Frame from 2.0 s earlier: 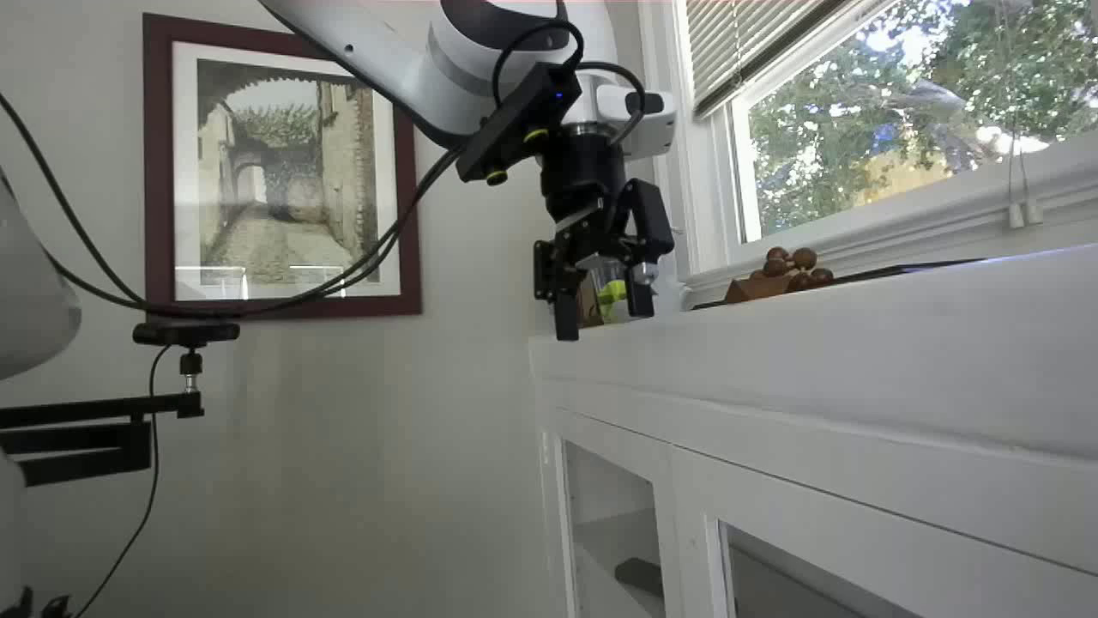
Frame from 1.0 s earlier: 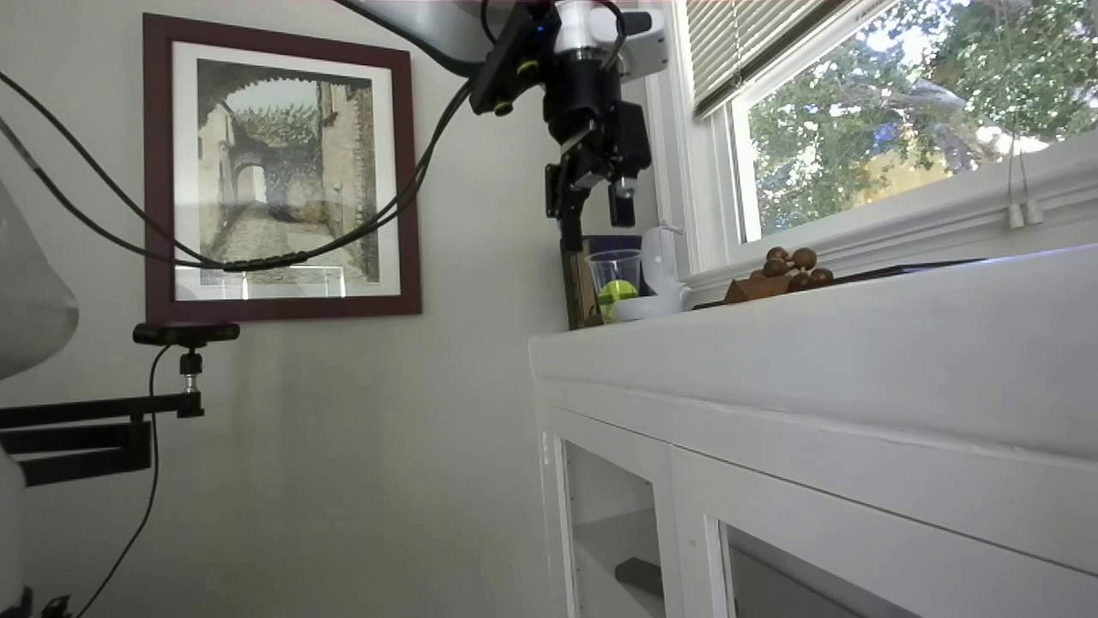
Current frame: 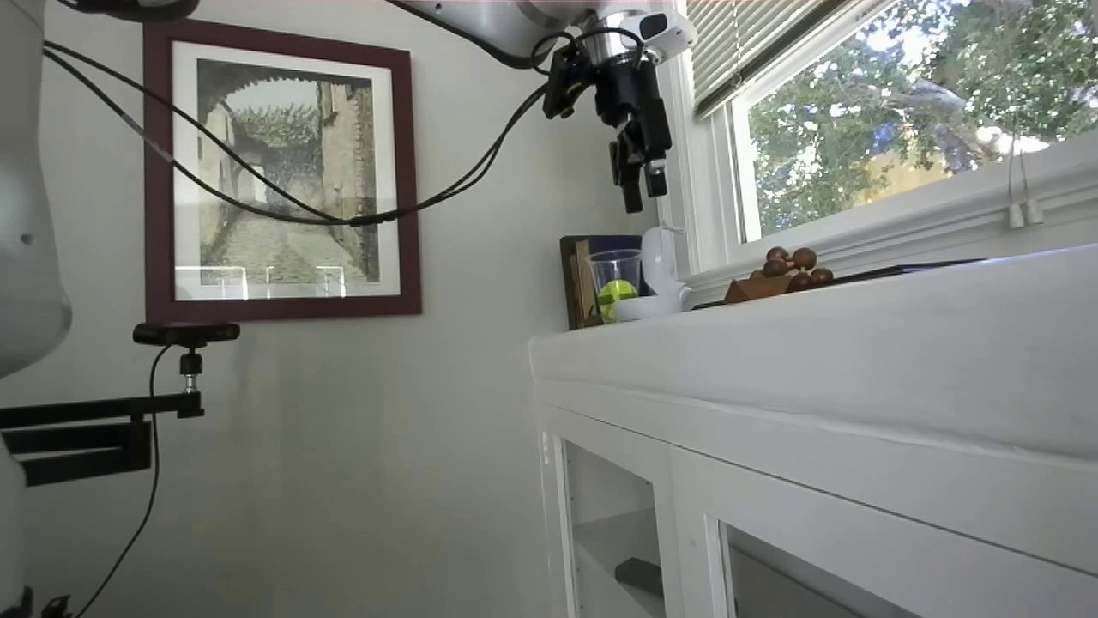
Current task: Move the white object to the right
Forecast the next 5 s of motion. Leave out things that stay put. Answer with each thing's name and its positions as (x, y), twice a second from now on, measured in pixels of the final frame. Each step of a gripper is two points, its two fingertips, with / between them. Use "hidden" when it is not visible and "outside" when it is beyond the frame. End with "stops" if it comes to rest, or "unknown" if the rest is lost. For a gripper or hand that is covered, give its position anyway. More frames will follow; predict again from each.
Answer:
white VR controller: (654, 283) (654, 283) (654, 283) (654, 283) (654, 283) (654, 283) (654, 283) (652, 283) (649, 282) (658, 241) (668, 195)
gripper: (659, 196)/(638, 211) (659, 205)/(640, 219) (659, 207)/(639, 221) (661, 216)/(644, 229) (658, 222)/(647, 233) (660, 229)/(651, 239) (663, 236)/(656, 245) (661, 243)/(658, 246) (659, 242)/(656, 246) (660, 230)/(658, 234) (657, 179)/(656, 188)

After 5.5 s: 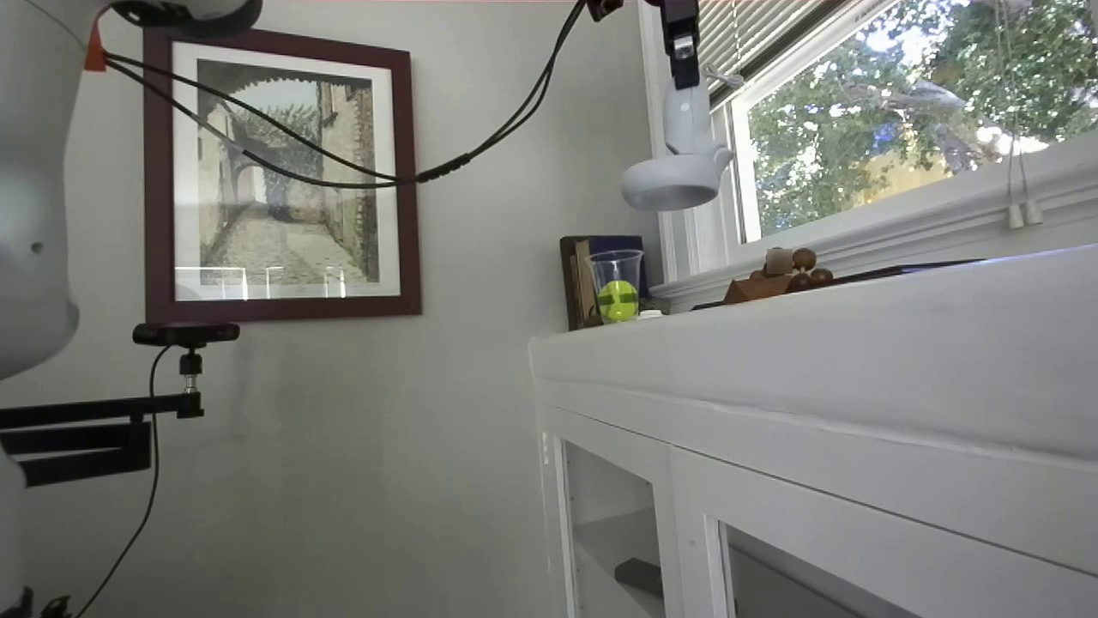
white VR controller: (678, 151) (752, 87) (881, 78) (1014, 72) (1067, 95) (1063, 100) (1055, 114) (1054, 131) (1053, 148) (1056, 158) (1057, 161)
gripper: (690, 85)/(691, 103) outside/(766, 22) outside outside outside outside outside outside/(1077, 27) outside/(1084, 59) outside/(1089, 78) outside/(1069, 60)

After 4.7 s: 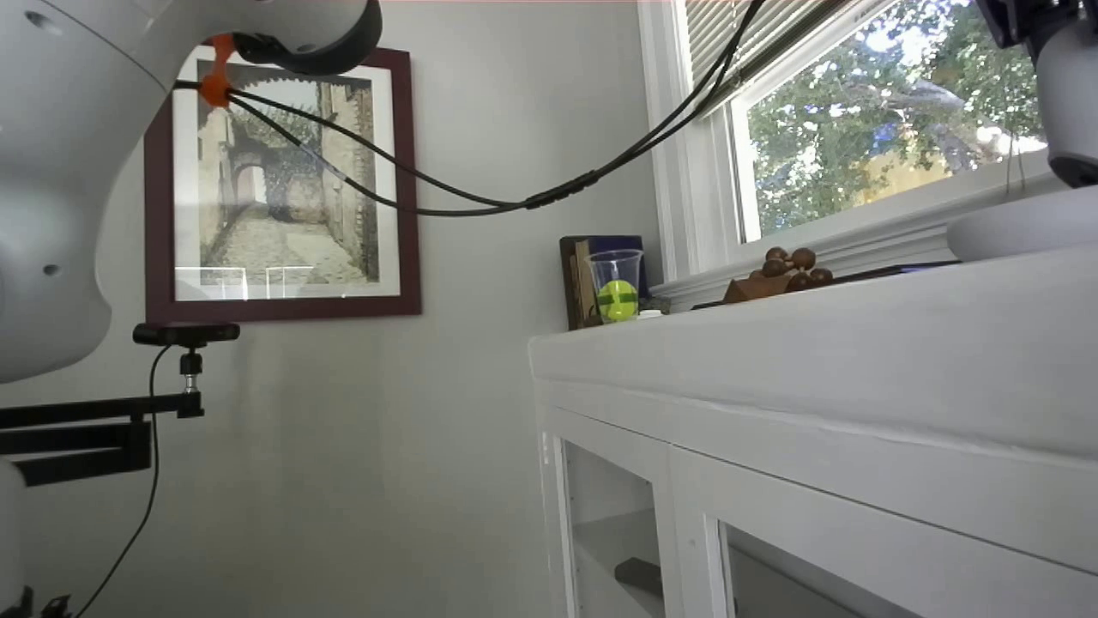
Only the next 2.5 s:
gripper: outside/(1082, 78) outside/(1067, 32) outside outside outside/(775, 1) outside/(761, 2)

